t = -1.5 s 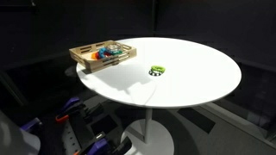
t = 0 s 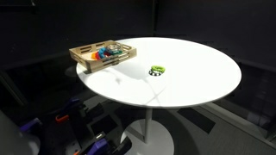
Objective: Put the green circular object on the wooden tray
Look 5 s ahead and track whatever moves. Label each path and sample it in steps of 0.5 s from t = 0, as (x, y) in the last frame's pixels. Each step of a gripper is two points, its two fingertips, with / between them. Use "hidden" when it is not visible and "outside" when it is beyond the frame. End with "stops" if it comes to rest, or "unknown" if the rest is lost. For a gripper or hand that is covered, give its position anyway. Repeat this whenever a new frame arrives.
gripper: outside outside outside outside (152, 21)/(144, 16) (157, 43)/(150, 38) (159, 58)/(153, 51) (159, 60)/(152, 53) (158, 66)/(152, 59) (159, 70)/(153, 63) (161, 72)/(155, 66)

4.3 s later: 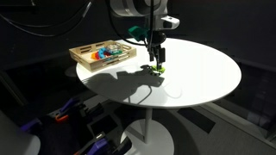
lime green ring: (158, 69) (158, 69) (157, 69) (150, 63) (142, 56) (133, 49) (128, 49) (123, 48) (123, 49) (124, 52) (123, 54)
gripper: (159, 69)/(152, 62) (161, 71)/(154, 64) (161, 72)/(155, 67) (154, 67)/(148, 62) (146, 58)/(142, 53) (135, 53)/(131, 47) (129, 53)/(125, 47) (125, 52)/(120, 47) (123, 51)/(116, 46) (124, 52)/(118, 46) (132, 54)/(125, 49)

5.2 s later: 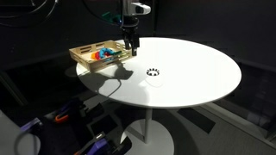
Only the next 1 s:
gripper: (134, 56)/(128, 50) (139, 55)/(132, 51) (143, 48)/(132, 45)

